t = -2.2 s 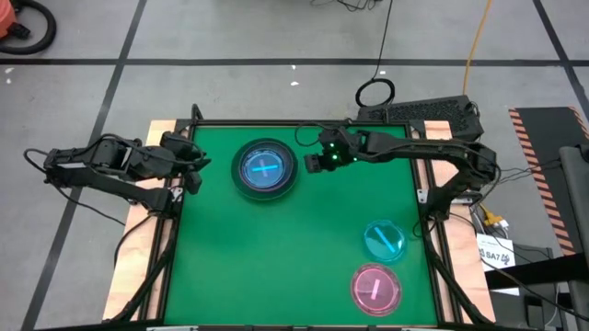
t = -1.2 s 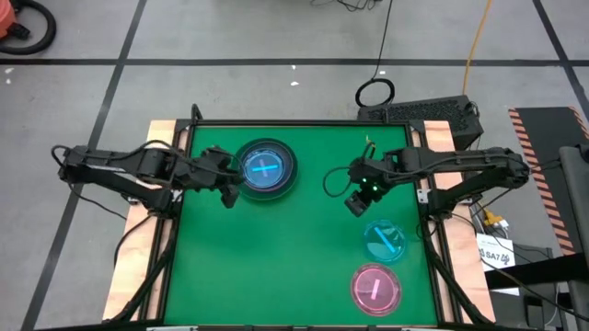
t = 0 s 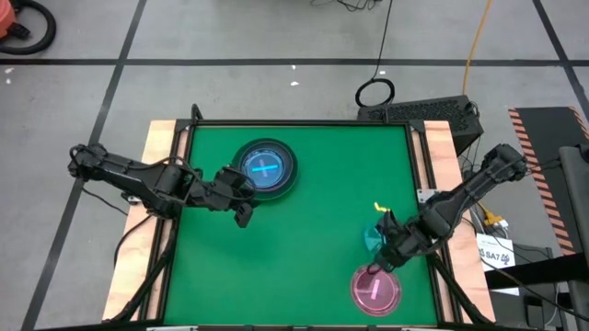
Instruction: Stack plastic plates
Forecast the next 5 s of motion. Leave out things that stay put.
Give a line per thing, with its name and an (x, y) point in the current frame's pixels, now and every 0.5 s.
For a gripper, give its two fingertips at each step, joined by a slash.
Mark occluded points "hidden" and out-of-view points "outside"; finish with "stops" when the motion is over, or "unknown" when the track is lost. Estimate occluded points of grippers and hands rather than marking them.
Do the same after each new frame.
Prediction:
translucent pink plastic plate: (375, 290) (375, 290) (375, 290) (375, 290) (373, 291) (367, 298) (356, 294) (340, 269) (325, 224) (316, 183) (305, 154)
robot's left gripper: (255, 194)/(262, 203) (257, 200)/(263, 210) (256, 201)/(263, 211) (257, 201)/(263, 211) (257, 201)/(263, 211) (257, 197)/(263, 206) (257, 196)/(265, 206) (267, 199)/(274, 208) (256, 187)/(262, 196) (242, 161)/(249, 171) (259, 151)/(264, 161)
robot's right gripper: (384, 256)/(392, 246) (393, 272)/(401, 263) (396, 282)/(405, 274) (392, 283)/(400, 276) (391, 283)/(395, 279) (386, 286)/(387, 286) (376, 287)/(376, 287) (361, 262)/(361, 262) (347, 225)/(347, 225) (337, 186)/(337, 186) (328, 158)/(328, 158)

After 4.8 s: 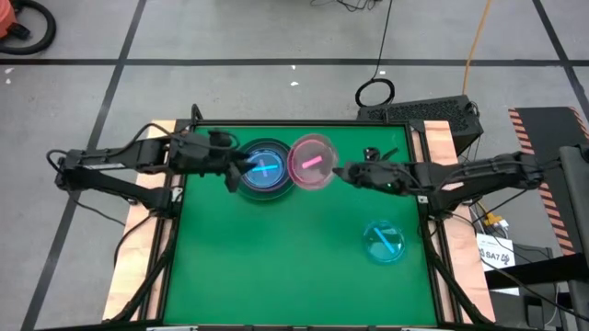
translucent pink plastic plate: (312, 161) (297, 146) (295, 140) (294, 138) (289, 136) (265, 136) (251, 152) (254, 159) stops
robot's left gripper: (252, 155)/(258, 164) (265, 145)/(271, 154) (269, 139)/(276, 147) (279, 140)/(279, 141) (276, 134)/(276, 134) (247, 135)/(247, 135) (238, 150)/(238, 150) (245, 156)/(247, 157) (242, 156)/(251, 157) (241, 151)/(253, 154) (240, 157)/(253, 161)
robot's right gripper: (334, 170)/(334, 170) (321, 150)/(321, 150) (320, 142)/(320, 142) (319, 141)/(319, 140) (328, 146)/(334, 144) (344, 167)/(350, 164) (343, 173)/(349, 169) (344, 173)/(350, 169) (346, 175)/(353, 171) (350, 177)/(357, 173) (363, 187)/(370, 181)

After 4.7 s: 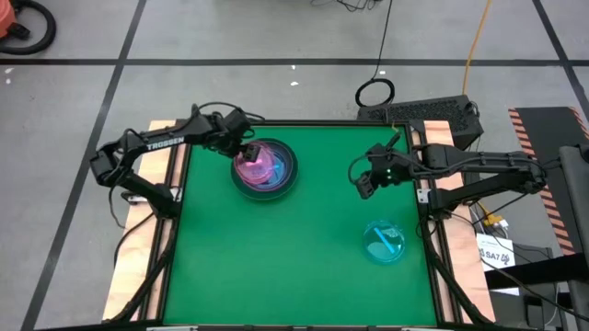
translucent pink plastic plate: (254, 163) (258, 164) (265, 167) (271, 170) stops
translucent blue plastic plate: (384, 241) (384, 241) (384, 241) (384, 241) (384, 241) (384, 241) (384, 241) (384, 241) (384, 242) (376, 243) (366, 244)
robot's left gripper: (239, 153)/(251, 157) (241, 155)/(254, 160) (243, 155)/(257, 160) (252, 154)/(263, 162) (252, 157)/(262, 166) (256, 158)/(267, 167) (267, 156)/(277, 164) (288, 153)/(297, 164) (287, 170)/(296, 181) (284, 176)/(294, 187) (284, 177)/(296, 187)
robot's right gripper: (354, 181)/(361, 176) (363, 189)/(370, 183) (358, 183)/(366, 179) (351, 181)/(358, 181) (373, 199)/(383, 198) (375, 212)/(385, 210) (390, 224)/(400, 221) (395, 228)/(404, 222) (392, 231)/(399, 224) (388, 232)/(392, 228) (387, 231)/(387, 231)

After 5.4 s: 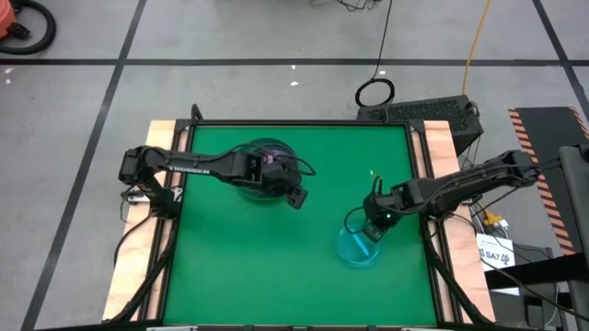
translucent blue plastic plate: (358, 245) (337, 219) (331, 211) (323, 209) (321, 214) (322, 224) (323, 234) (323, 234) (323, 234) (326, 235) (325, 239)
robot's left gripper: (289, 185)/(301, 194) (302, 196)/(313, 206) (305, 191)/(317, 201) (304, 190)/(314, 199) (308, 193)/(311, 196) (307, 190)/(309, 193) (296, 193)/(298, 194) (293, 216)/(301, 220) (302, 216)/(309, 220) (305, 220)/(310, 223) (307, 225)/(309, 227)
robot's right gripper: (373, 229)/(374, 229) (355, 208)/(355, 208) (350, 198)/(350, 198) (341, 196)/(341, 196) (340, 196)/(341, 195) (349, 200)/(352, 196) (355, 205)/(360, 200) (356, 213)/(360, 209) (374, 211)/(378, 206) stops

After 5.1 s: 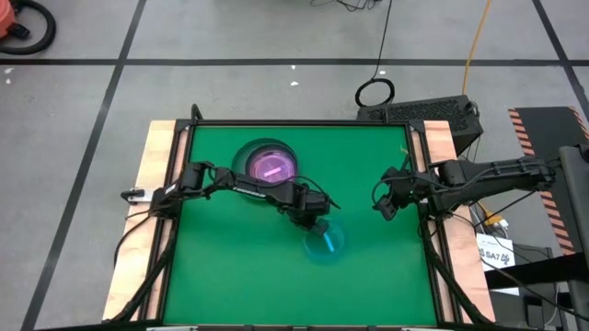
translucent blue plastic plate: (325, 240) (324, 222) (324, 203) (311, 175) (294, 145) (281, 131) (273, 131) (271, 148) (271, 160) (272, 165) (272, 167)
robot's left gripper: (307, 225)/(309, 227) (316, 218)/(316, 219) (313, 189)/(313, 189) (297, 158)/(298, 158) (279, 126)/(279, 126) (266, 109)/(266, 109) (260, 115)/(260, 115) (258, 131)/(258, 131) (257, 145)/(257, 145) (258, 142)/(263, 148) (261, 146)/(265, 151)
robot's right gripper: (373, 208)/(377, 203) (372, 207)/(376, 203) (371, 204)/(375, 200) (369, 203)/(373, 199) (364, 197)/(368, 193) (361, 194)/(365, 190) (363, 189)/(364, 187) (363, 186)/(363, 186) (363, 182)/(363, 182) stops

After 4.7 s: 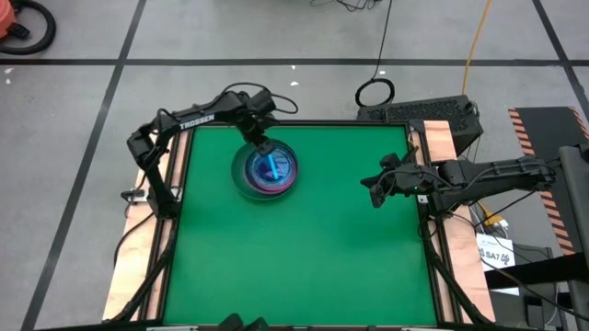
robot's left gripper: (259, 143)/(265, 149) (261, 148)/(264, 152) (265, 149)/(269, 153) (271, 157)/(274, 161) (276, 164)/(279, 168) (277, 166)/(280, 171) (286, 143)/(289, 147) (297, 125)/(297, 126) (283, 149)/(283, 149) (275, 190)/(275, 191) (257, 210)/(257, 210)
robot's right gripper: (361, 181)/(361, 181) (361, 181)/(361, 181) (362, 182)/(362, 182) (362, 182)/(362, 182) (361, 182)/(362, 182) (361, 184)/(361, 184) (359, 187)/(359, 187) (355, 181)/(355, 181) (365, 176)/(365, 176) (372, 178)/(372, 178) (375, 186)/(375, 186)

